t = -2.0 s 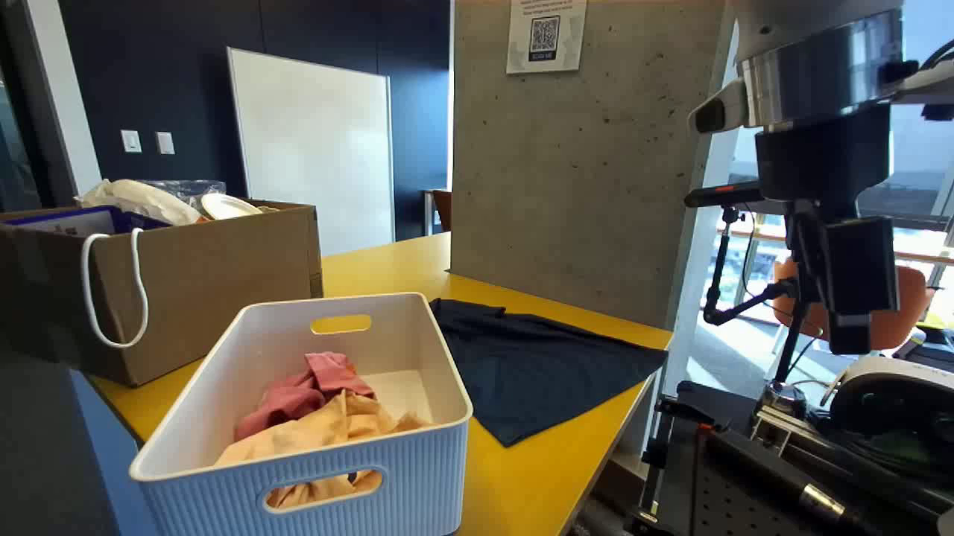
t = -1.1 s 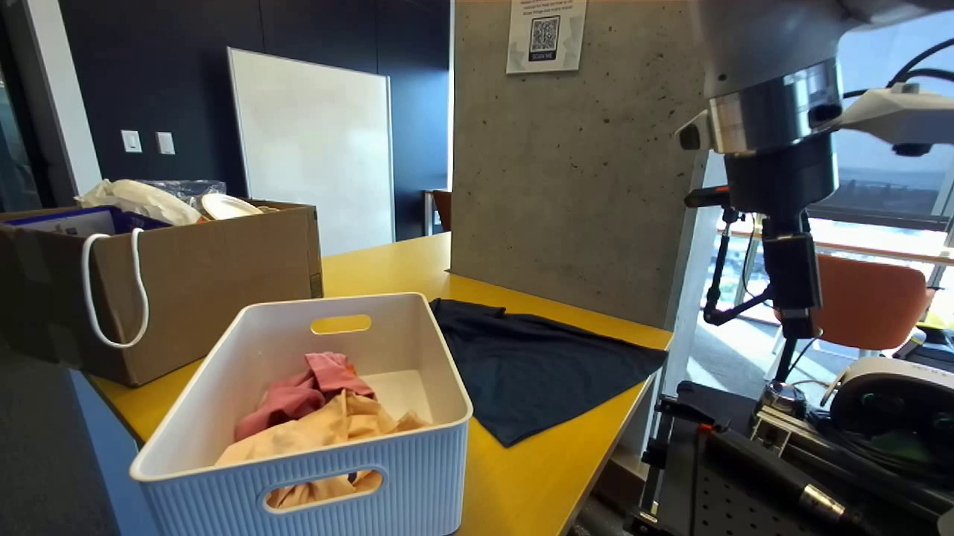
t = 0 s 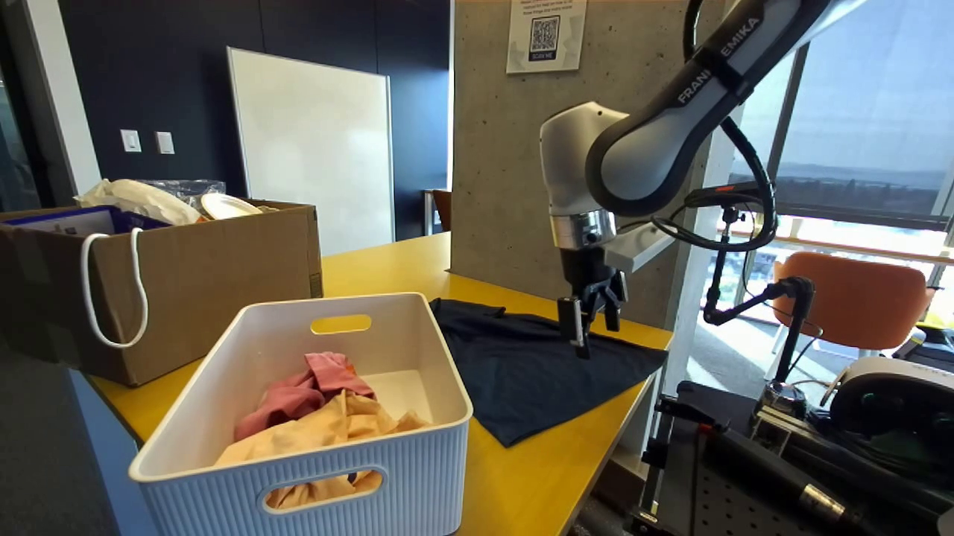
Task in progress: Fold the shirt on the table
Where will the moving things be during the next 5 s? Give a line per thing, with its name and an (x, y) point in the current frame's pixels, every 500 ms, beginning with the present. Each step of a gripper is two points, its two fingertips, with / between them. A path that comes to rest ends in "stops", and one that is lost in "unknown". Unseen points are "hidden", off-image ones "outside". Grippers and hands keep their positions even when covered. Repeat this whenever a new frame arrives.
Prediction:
dark navy shirt: (528, 360) (528, 360) (528, 360) (528, 360) (528, 360) (528, 360) (528, 360) (528, 361) (529, 362) (539, 364) (549, 362)
gripper: (613, 330)/(586, 356) (594, 369)/(567, 399) (598, 378)/(571, 404) (555, 360)/(526, 384) (528, 381)/(499, 408) (525, 402)/(495, 432) (509, 415)/(490, 436) (494, 424)/(492, 426) (504, 421)/(503, 422) (534, 400)/(533, 402) (548, 354)/(547, 355)

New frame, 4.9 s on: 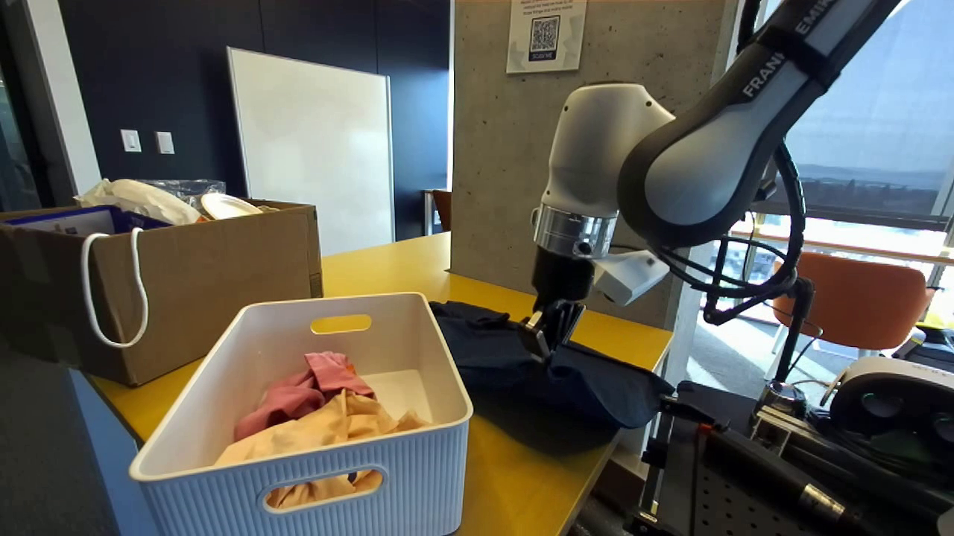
dark navy shirt: (547, 365) (555, 355) (557, 353) (556, 356) (555, 359) (555, 360) (555, 360) (555, 360) (553, 359) (550, 354) (559, 347)
gripper: (540, 372)/(538, 373) (585, 305)/(583, 305) (610, 313)/(609, 314) (639, 347)/(637, 348) (655, 351)/(649, 353) (656, 341)/(629, 350) (634, 342)/(598, 356) (631, 375)/(595, 391) (620, 390)/(597, 400) (612, 379)/(609, 380) (646, 326)/(646, 326)

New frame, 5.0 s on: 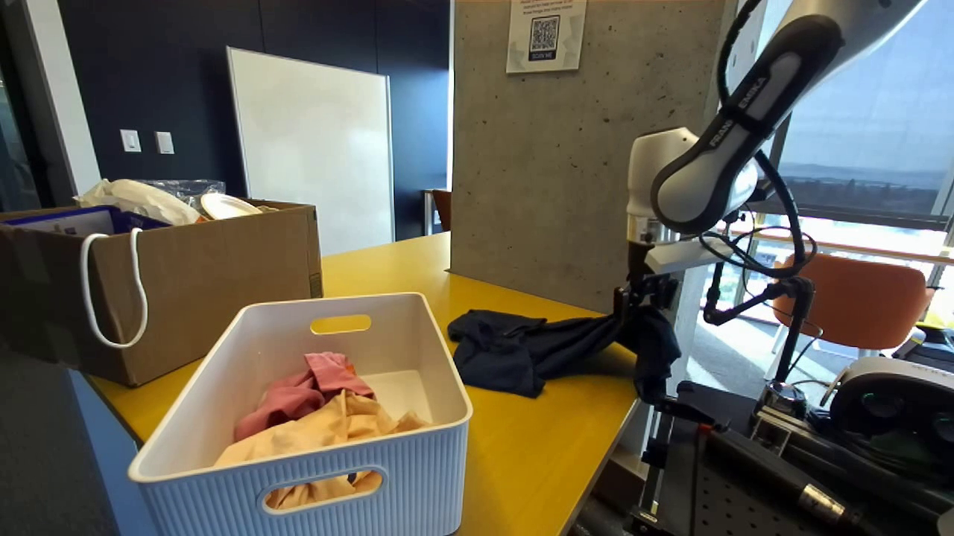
dark navy shirt: (559, 347) (603, 334) (596, 341) (587, 352) (583, 355) stops
gripper: (646, 326)/(646, 326) (666, 258)/(666, 258) (632, 284)/(632, 284) (600, 322)/(600, 322) (582, 341)/(579, 341) (623, 311)/(597, 312) (629, 308)/(588, 308) (637, 343)/(593, 346) (648, 354)/(604, 360) (628, 368)/(586, 376) (611, 391)/(573, 399)

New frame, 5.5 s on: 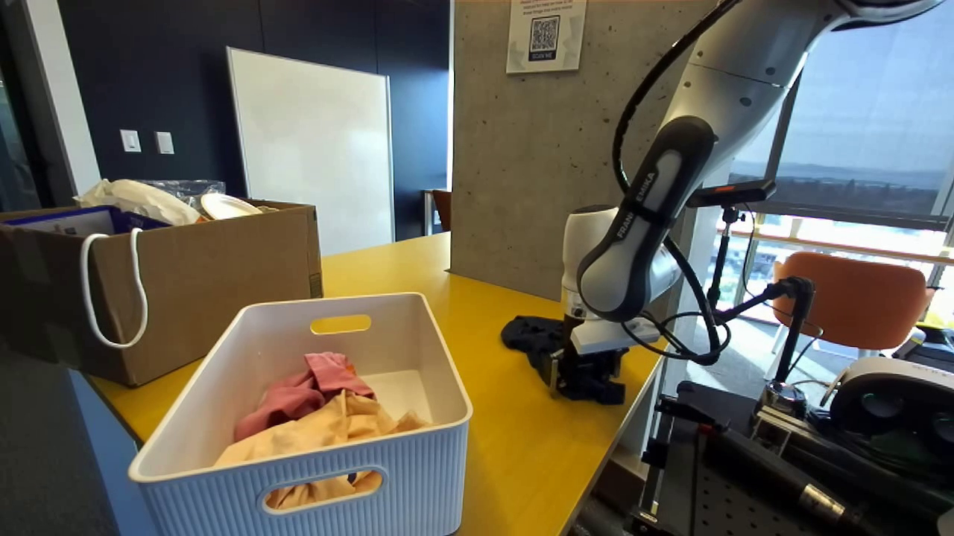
dark navy shirt: (565, 357) (559, 346) (563, 337) (571, 334) (578, 332) (578, 334) (577, 337) (577, 338) (577, 339) (577, 339) (564, 318)
gripper: (590, 394)/(572, 397) (562, 352)/(553, 353) (576, 313)/(568, 313) (617, 307)/(609, 307) (602, 302)/(594, 302) (606, 330)/(594, 331) (630, 293)/(598, 296) (610, 304)/(572, 309) (622, 334)/(584, 342) (614, 354)/(578, 363) (602, 358)/(587, 362)

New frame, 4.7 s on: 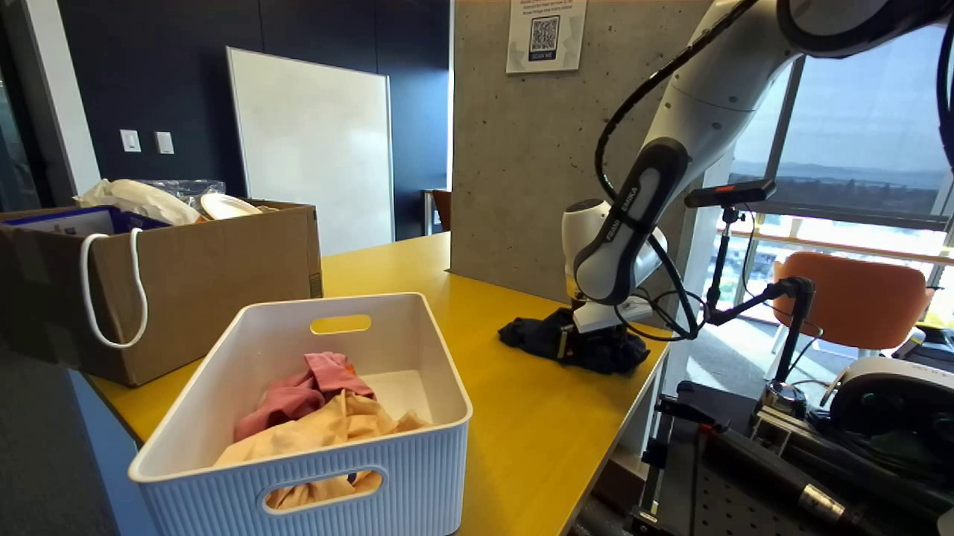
dark navy shirt: (577, 339) (557, 308) (537, 277) (513, 247) (420, 237) (327, 227) (336, 279) (353, 336) (367, 387) stops
gripper: (609, 357)/(580, 365) (598, 352)/(590, 354) (580, 282)/(580, 282) (526, 200)/(526, 200) (447, 127)/(447, 127) (355, 135)/(355, 135) (355, 225)/(355, 225) (375, 320)/(375, 320) (388, 330)/(373, 339) (407, 257)/(362, 274) (452, 222)/(398, 233)

